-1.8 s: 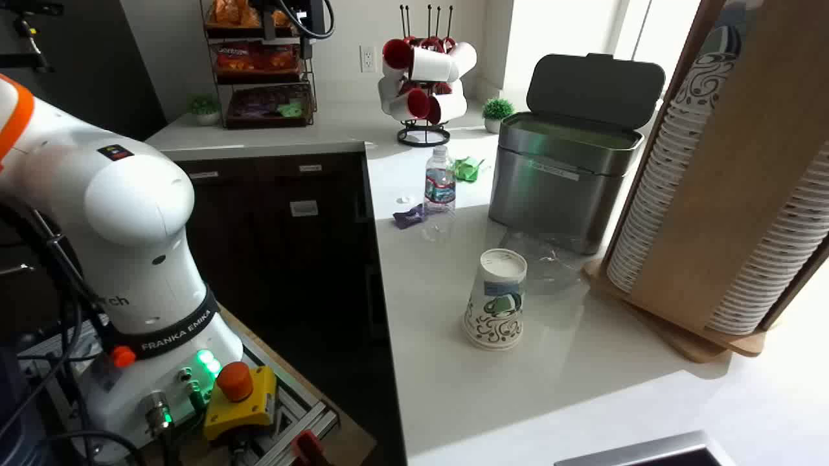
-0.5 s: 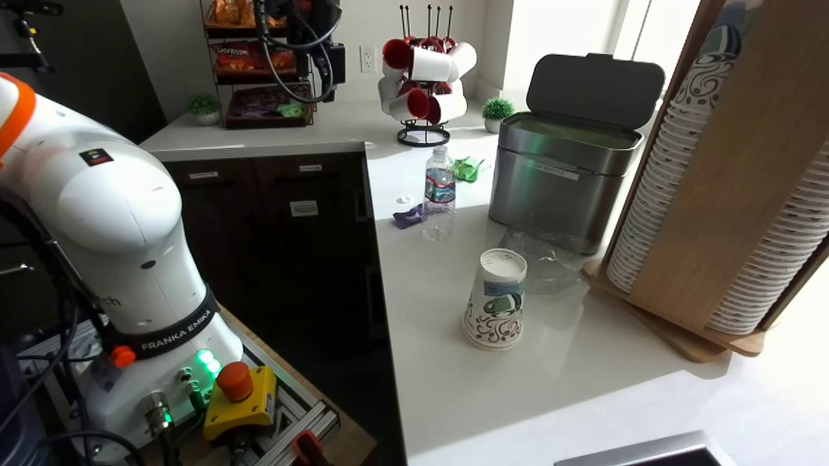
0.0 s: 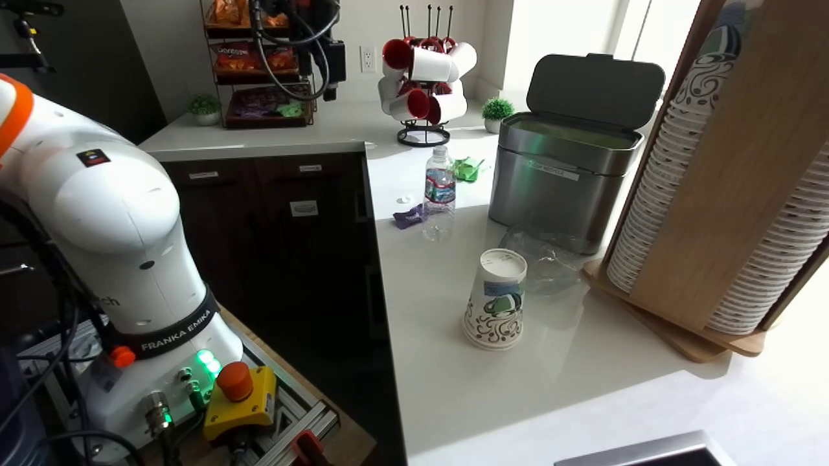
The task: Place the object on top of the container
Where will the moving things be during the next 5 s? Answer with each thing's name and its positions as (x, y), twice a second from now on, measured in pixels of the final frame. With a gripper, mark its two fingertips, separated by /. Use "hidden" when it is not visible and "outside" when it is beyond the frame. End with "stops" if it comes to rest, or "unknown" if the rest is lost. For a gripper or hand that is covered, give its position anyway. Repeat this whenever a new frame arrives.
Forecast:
purple snack packet: (409, 216) (409, 216) (409, 216) (409, 216) (409, 216) (409, 216) (409, 217) (410, 221) (405, 216) (394, 210) (377, 214)
gripper: (332, 101)/(309, 78) (366, 141)/(350, 124) (372, 159)/(360, 141) (375, 178)/(370, 159) (388, 207)/(390, 188) (401, 217)/(403, 201) (406, 226)/(407, 215) (408, 220)/(408, 218) (407, 216)/(407, 216) (391, 208)/(391, 208) (372, 212)/(372, 212)

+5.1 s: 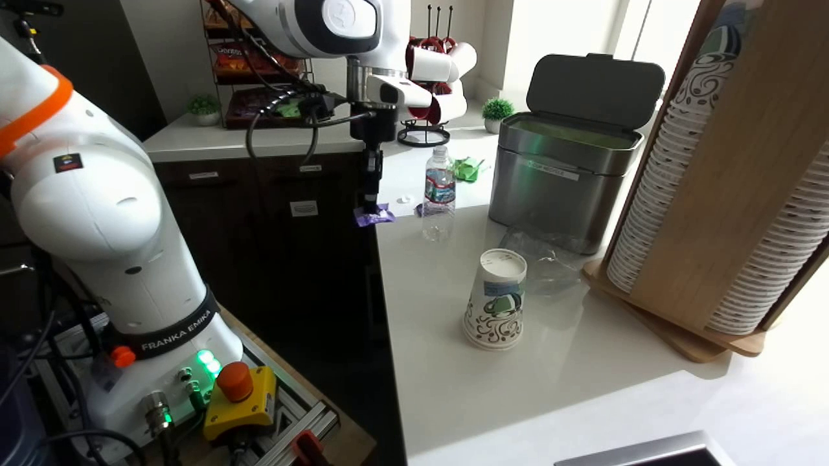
purple snack packet: (374, 215) (383, 225) (421, 222) (460, 226) (487, 238) (505, 244) (512, 245) (511, 246) (507, 250) stops
gripper: (371, 213)/(371, 213) (378, 223)/(378, 222) (413, 219)/(413, 219) (456, 223)/(457, 223) (482, 236)/(483, 235) (501, 243)/(501, 243) (508, 243)/(509, 243) (506, 242)/(507, 241) (501, 249)/(501, 248) (496, 255)/(501, 247) (491, 255)/(506, 231)

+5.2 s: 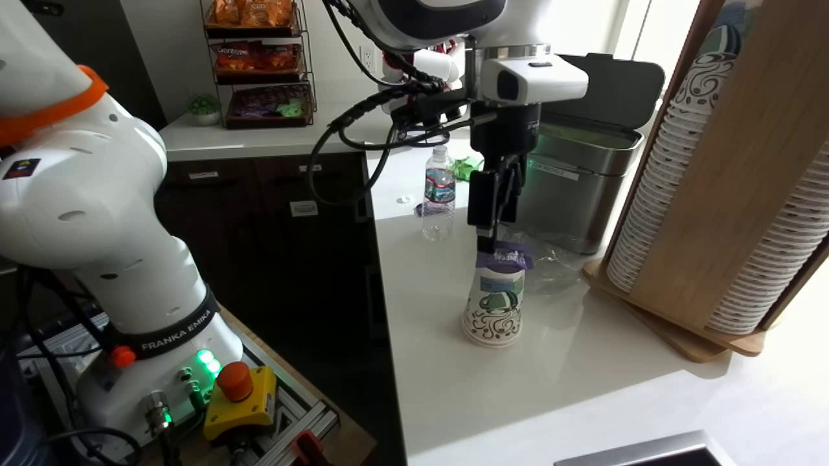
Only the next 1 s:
gripper: (489, 252)/(507, 224) (478, 236)/(479, 207) (448, 232)/(450, 203)

